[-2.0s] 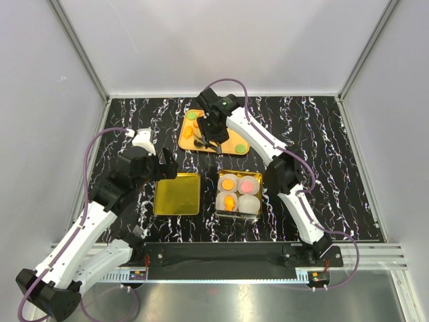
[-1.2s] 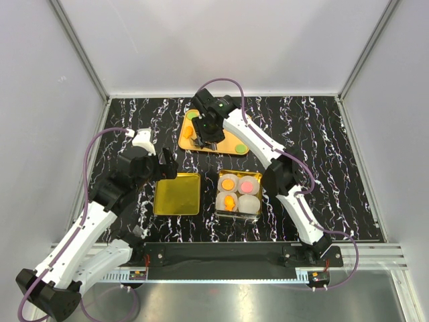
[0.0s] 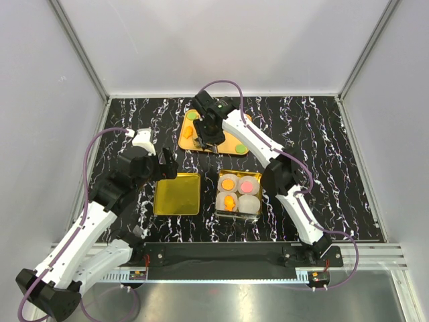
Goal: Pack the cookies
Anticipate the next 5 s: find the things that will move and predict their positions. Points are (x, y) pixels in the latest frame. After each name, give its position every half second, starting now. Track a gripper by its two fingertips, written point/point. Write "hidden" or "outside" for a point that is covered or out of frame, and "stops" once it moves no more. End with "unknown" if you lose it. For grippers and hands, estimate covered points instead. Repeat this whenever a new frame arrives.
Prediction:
black round cookie: (198, 143) (198, 143) (200, 141) (200, 138) (208, 137) (223, 145) (244, 172) (244, 193) (246, 202) (247, 205) (247, 207)
metal tongs: (206, 145) (206, 146) (208, 145) (208, 141) (217, 141) (236, 153) (259, 182) (262, 201) (263, 208) stops
robot's right gripper: (204, 149)/(214, 146) (206, 149)/(213, 147) (208, 148)/(215, 145) (209, 143)/(216, 141) (215, 143)/(222, 141) (238, 157)/(246, 155) (258, 189)/(266, 187) (262, 207)/(270, 205) (264, 215)/(272, 213) stops

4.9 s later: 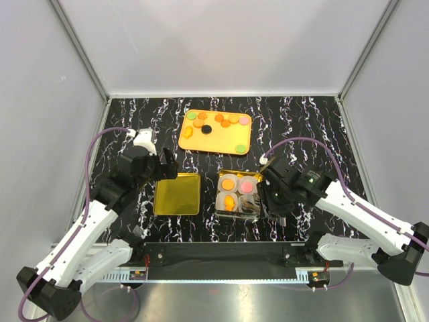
metal tongs: (263, 209) (265, 193) (273, 158) (285, 144) (291, 139) (290, 144) (289, 150) (291, 148) stops
snowman tin lid with gold inside: (177, 194) (177, 194) (177, 194) (177, 194) (177, 194) (177, 194) (177, 194) (177, 194) (177, 194) (174, 191) (167, 183)
robot's left gripper: (154, 165)/(177, 164) (154, 165)/(177, 164) (155, 165)/(178, 164) (157, 165)/(180, 165) (157, 165)/(180, 165) (157, 165)/(180, 165) (157, 165)/(179, 165) (164, 176)/(186, 173) (187, 189)/(201, 190) (197, 188)/(200, 189) (189, 172)/(189, 172)
robot's right gripper: (262, 216)/(273, 213) (260, 205)/(268, 203) (272, 156)/(281, 157) (287, 134)/(295, 137) (286, 139)/(295, 142) (284, 147)/(295, 151) (282, 147)/(299, 154) (288, 137)/(306, 144) (266, 133)/(285, 137) (268, 135)/(286, 139) (264, 138)/(281, 141)

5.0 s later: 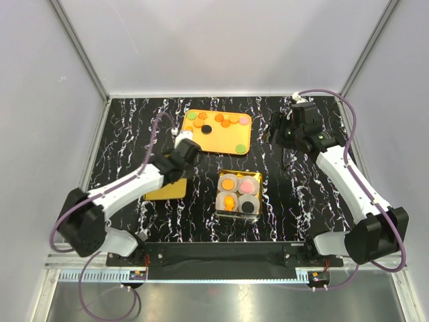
snowman tin lid with gold inside: (166, 182) (169, 174) (174, 173) (176, 172) (177, 172) (179, 170) (185, 161) (198, 141) (203, 130) (204, 133) (202, 133)
robot's left gripper: (188, 170)/(188, 170) (189, 160)/(189, 160) (194, 158)/(194, 158) (196, 159)/(196, 159) (197, 160)/(197, 160) (195, 160)/(201, 159) (183, 144)/(201, 142) (173, 138)/(196, 146) (191, 138)/(210, 156) (201, 141)/(217, 161) (204, 144)/(207, 148)
robot's right gripper: (263, 138)/(280, 141) (218, 163)/(233, 162) (192, 176)/(204, 175) (187, 170)/(197, 170) (188, 170)/(193, 170) (193, 172)/(195, 173) (196, 169)/(198, 169) (217, 132)/(219, 133) stops

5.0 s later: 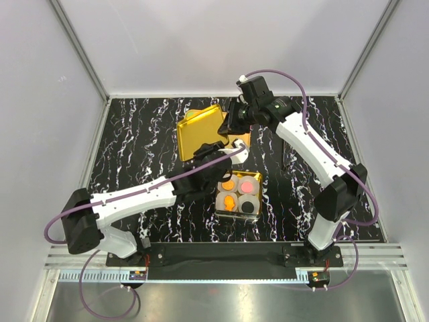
snowman tin lid with gold inside: (202, 133) (204, 132) (224, 140) (239, 161) (243, 183) (241, 191) stops
robot's left gripper: (204, 144)/(207, 148) (208, 145)/(210, 147) (225, 152)/(227, 154) (230, 156)/(231, 155) (232, 177)/(232, 176) (231, 184)/(231, 183) stops
robot's right gripper: (220, 132)/(222, 132) (216, 130)/(233, 133) (252, 96)/(274, 103) (253, 143)/(273, 148) (254, 161)/(273, 166) (254, 172)/(271, 177) (252, 174)/(269, 180) (252, 178)/(268, 184) (250, 179)/(265, 185) (249, 182)/(264, 188) (247, 181)/(261, 186)

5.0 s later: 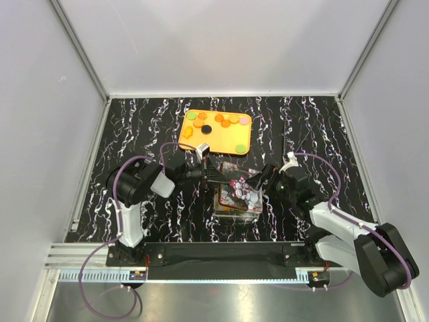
robot's left gripper: (231, 181)/(231, 180) (226, 185)/(227, 181) (221, 185)/(222, 181) (217, 186)/(218, 182) (214, 188)/(215, 183) (210, 190)/(211, 185) (212, 193)/(214, 187) (214, 195)/(216, 189) (214, 194)/(218, 190) stops
robot's right gripper: (247, 181)/(261, 186) (245, 180)/(259, 185) (245, 180)/(259, 186) (245, 181)/(259, 187) (245, 182)/(259, 188) (245, 184)/(259, 189) (242, 184)/(258, 189) (241, 185)/(258, 188) (239, 183)/(258, 186) stops

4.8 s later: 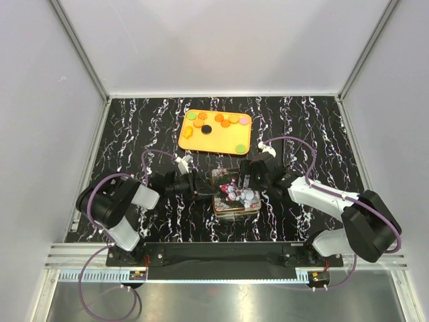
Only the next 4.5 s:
snowman tin lid with gold inside: (236, 190) (233, 189) (230, 189) (229, 189) (230, 187) (231, 184) (231, 183) (228, 185) stops
square gold tin with paper cups: (236, 193) (233, 193) (230, 193) (229, 193) (230, 191) (231, 188) (231, 187) (228, 189) stops
robot's left gripper: (213, 194)/(217, 192) (212, 195)/(221, 192) (205, 185)/(217, 182) (202, 175)/(214, 171) (205, 179)/(215, 174) (206, 177)/(212, 172) (206, 176)/(211, 171) (207, 174)/(212, 171) (198, 171)/(208, 167) (182, 155)/(198, 153)
robot's right gripper: (236, 183)/(255, 185) (234, 181)/(254, 182) (231, 184)/(251, 184) (231, 184)/(251, 184) (232, 180)/(250, 181) (230, 170)/(248, 172) (231, 169)/(248, 172) (235, 179)/(250, 182) (238, 180)/(255, 184) (245, 158)/(265, 162)

